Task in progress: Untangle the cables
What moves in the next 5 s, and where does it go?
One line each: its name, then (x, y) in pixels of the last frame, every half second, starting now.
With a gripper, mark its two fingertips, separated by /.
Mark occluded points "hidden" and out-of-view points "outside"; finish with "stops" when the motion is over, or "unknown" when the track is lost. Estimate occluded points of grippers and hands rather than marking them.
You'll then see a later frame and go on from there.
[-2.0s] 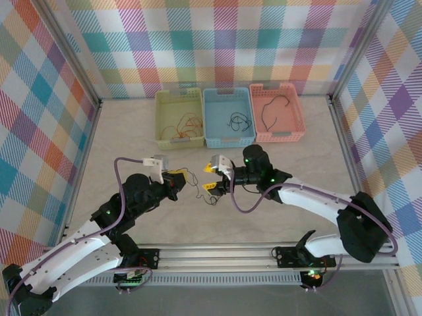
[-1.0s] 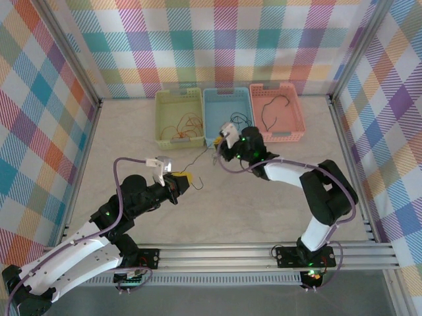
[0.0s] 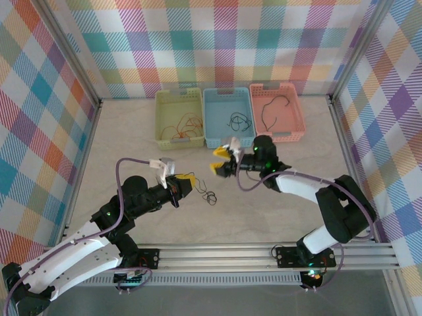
thin black cable: (203, 190) (203, 190) (206, 178) (209, 168) (207, 187) (205, 207) (200, 207) stops
robot's left gripper: (195, 178)/(195, 178) (196, 178)/(196, 179) (197, 180)/(198, 180) (202, 185)/(203, 185) (203, 186)/(203, 187) (202, 187)/(202, 187) (200, 184)/(200, 184) stops
robot's right gripper: (211, 165)/(214, 153) (196, 195)/(195, 182) (204, 158)/(207, 153) (243, 119)/(247, 118) (270, 112)/(274, 112) (299, 118)/(303, 120) (253, 119)/(258, 118) (208, 179)/(209, 173) (200, 205)/(199, 198) (200, 208)/(198, 201) (199, 209)/(198, 204)

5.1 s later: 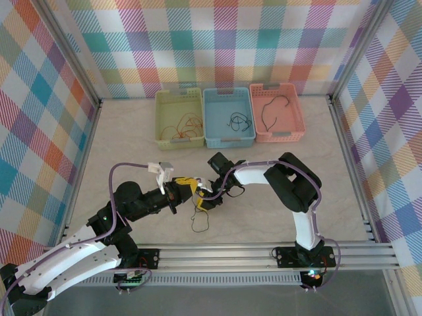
thin black cable: (199, 207) (204, 190) (199, 194) (192, 203) (185, 212) (184, 210) stops
robot's left gripper: (197, 182)/(197, 182) (197, 182)/(197, 182) (174, 190)/(174, 190) (170, 196)/(170, 196) (167, 195)/(167, 196) (167, 192)/(168, 192) stops
robot's right gripper: (199, 208)/(198, 204) (206, 184)/(206, 183) (248, 151)/(248, 151) (270, 153)/(270, 153) (276, 158)/(280, 161) (228, 159)/(233, 156) (217, 194)/(221, 185) (218, 206)/(220, 197) (217, 212)/(217, 204) (218, 210)/(217, 207) (216, 205)/(216, 204)

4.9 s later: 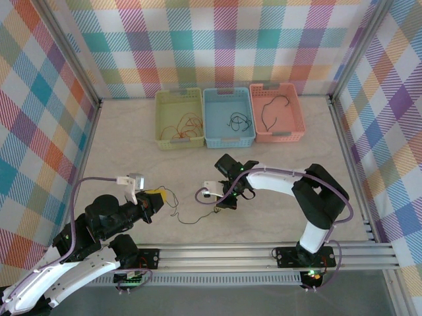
thin black cable: (183, 209) (183, 209) (183, 209) (183, 209) (192, 186) (193, 180) (183, 186) (162, 198) (172, 183) (181, 173) (187, 169)
robot's left gripper: (166, 192)/(166, 192) (166, 192)/(166, 192) (166, 192)/(166, 192) (166, 192)/(166, 192) (160, 194)/(160, 194) (143, 195)/(144, 196) (136, 193)/(136, 193) (148, 185)/(149, 185) (173, 159)/(173, 159) (187, 147)/(187, 147) (173, 164)/(173, 164)
robot's right gripper: (217, 206)/(217, 205) (215, 208)/(215, 204) (217, 212)/(217, 207) (216, 207)/(216, 206) (237, 161)/(237, 161) (268, 155)/(269, 155) (264, 154)/(266, 155) (244, 154)/(251, 150) (198, 202)/(198, 184) (178, 193)/(178, 181) (204, 156)/(204, 155)

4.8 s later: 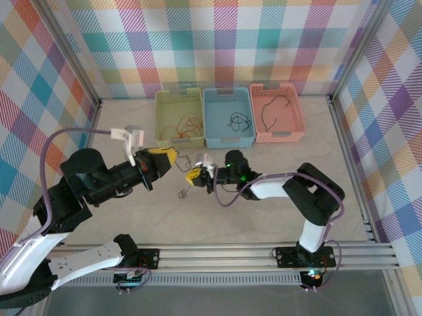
thin black cable: (183, 171) (194, 165) (204, 156) (211, 142) (219, 128) (223, 114) (224, 114) (226, 128) stops
robot's left gripper: (176, 152)/(177, 152) (178, 168)/(178, 168) (186, 157)/(187, 157) (188, 147)/(188, 147) (190, 125)/(190, 125) (196, 111)/(196, 111) (203, 99)/(204, 99) (204, 121)/(219, 116) (154, 132)/(177, 126) (131, 159)/(155, 156) (132, 160)/(153, 157)
robot's right gripper: (187, 176)/(187, 176) (206, 152)/(206, 152) (214, 141)/(214, 141) (228, 131)/(229, 131) (238, 119)/(238, 119) (234, 105)/(235, 105) (234, 92)/(234, 92) (237, 98)/(248, 98) (257, 124)/(272, 122) (280, 157)/(299, 158) (285, 153)/(305, 155)

